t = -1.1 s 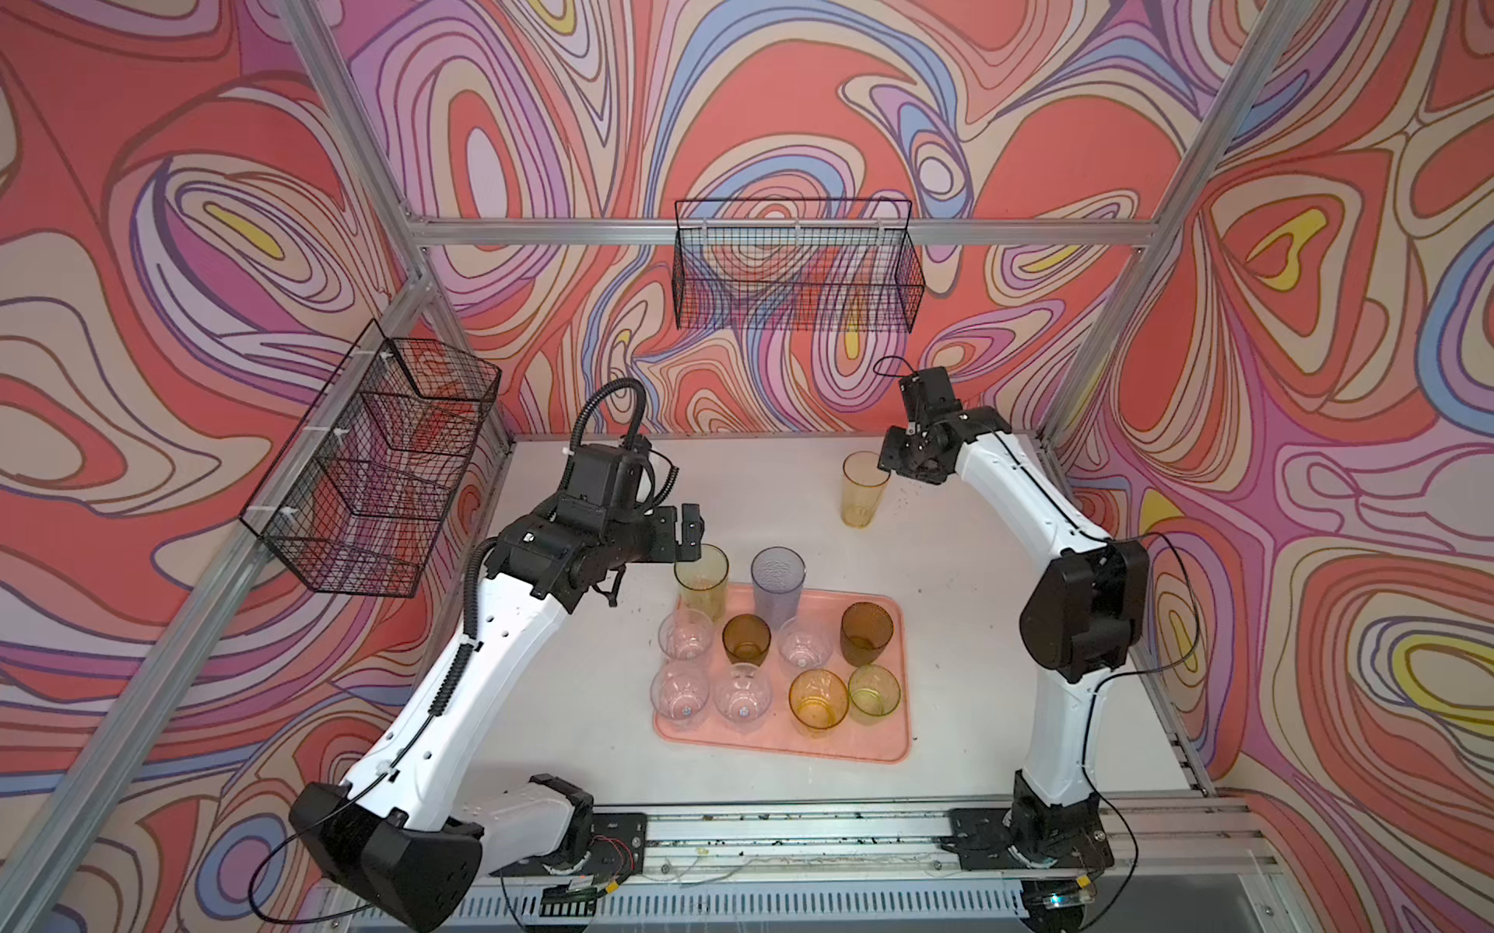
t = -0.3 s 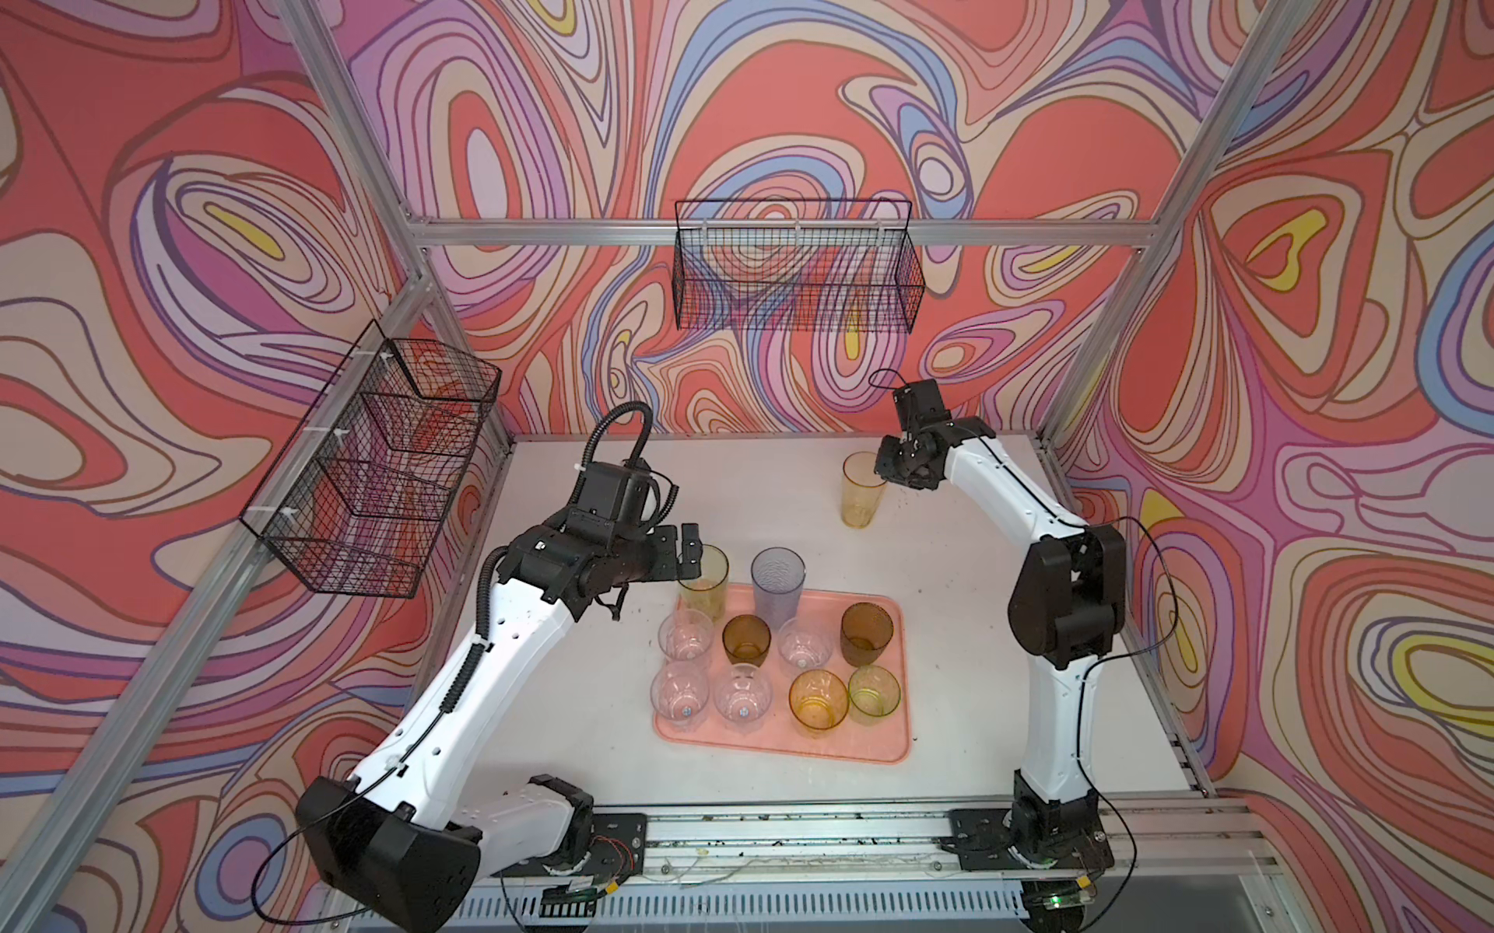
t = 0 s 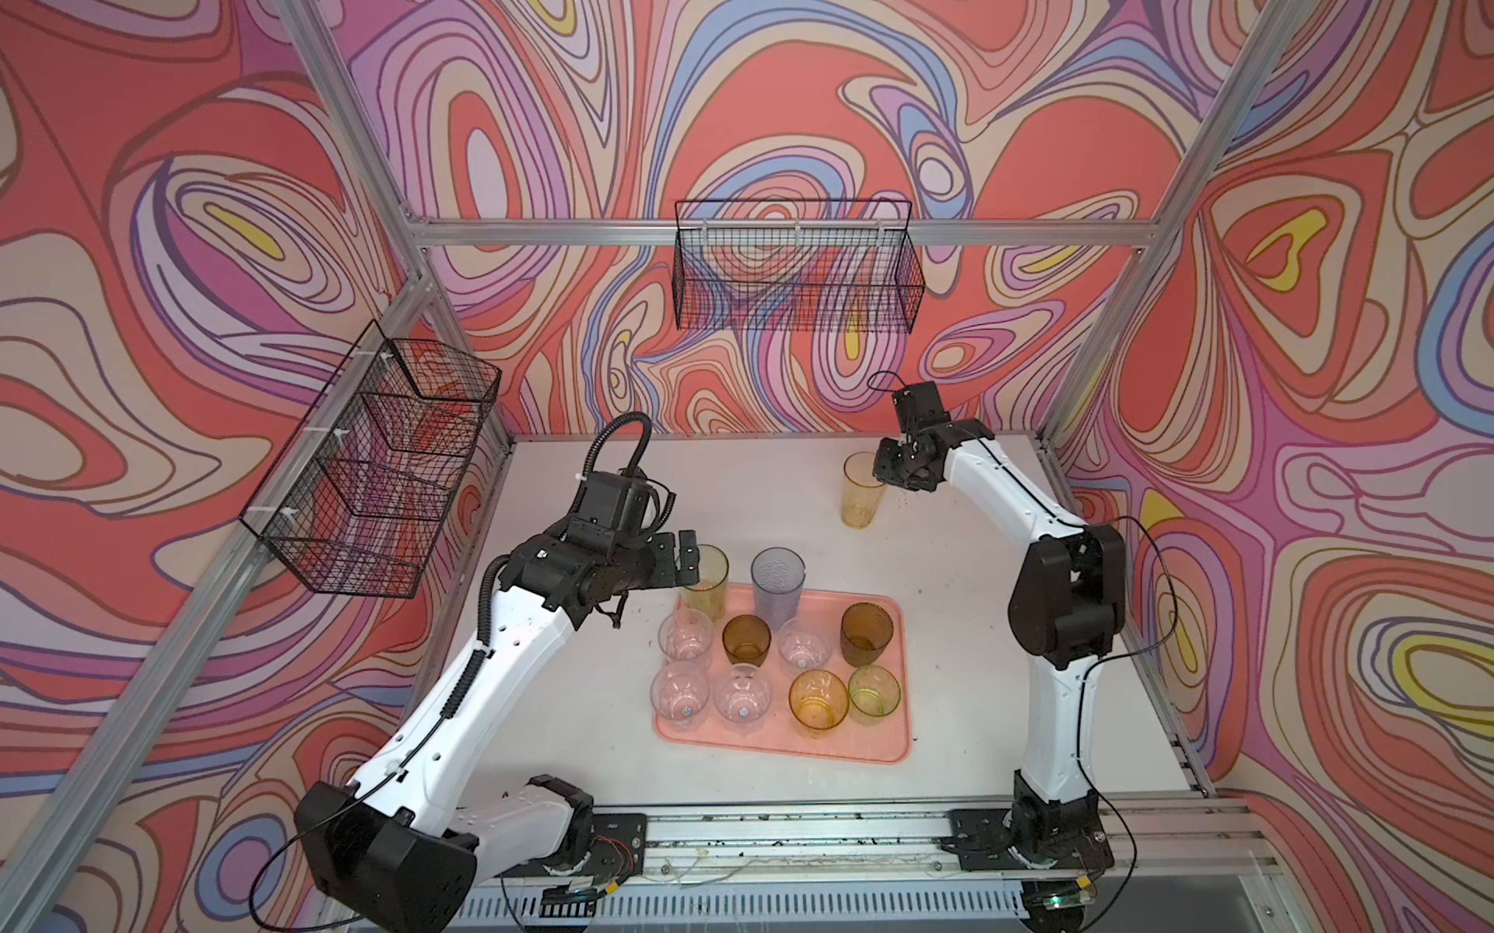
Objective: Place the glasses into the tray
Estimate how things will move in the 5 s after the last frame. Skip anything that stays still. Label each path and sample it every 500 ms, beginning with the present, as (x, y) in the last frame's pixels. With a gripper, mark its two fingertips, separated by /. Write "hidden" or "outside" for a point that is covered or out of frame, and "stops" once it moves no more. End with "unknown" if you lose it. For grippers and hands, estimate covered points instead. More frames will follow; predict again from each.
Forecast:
tall amber glass: (864, 487) (864, 487) (878, 490) (854, 552) (846, 579) stops
robot's left gripper: (634, 560)/(697, 555) (621, 565)/(684, 556) (588, 548)/(652, 534) (581, 555)/(646, 541) (578, 553)/(643, 539) (581, 554)/(646, 540) (575, 554)/(640, 543) (560, 583)/(620, 580) (567, 579)/(626, 576) (559, 561)/(617, 555) (561, 567)/(619, 561)
robot's right gripper: (888, 473)/(893, 474) (893, 479)/(893, 479) (910, 490)/(910, 490) (873, 555)/(873, 555) (875, 571)/(875, 571) (854, 574)/(887, 576) (872, 536)/(927, 546) (920, 523)/(979, 535) (986, 555)/(1043, 578) (972, 550)/(1028, 567) (966, 528)/(1020, 540)

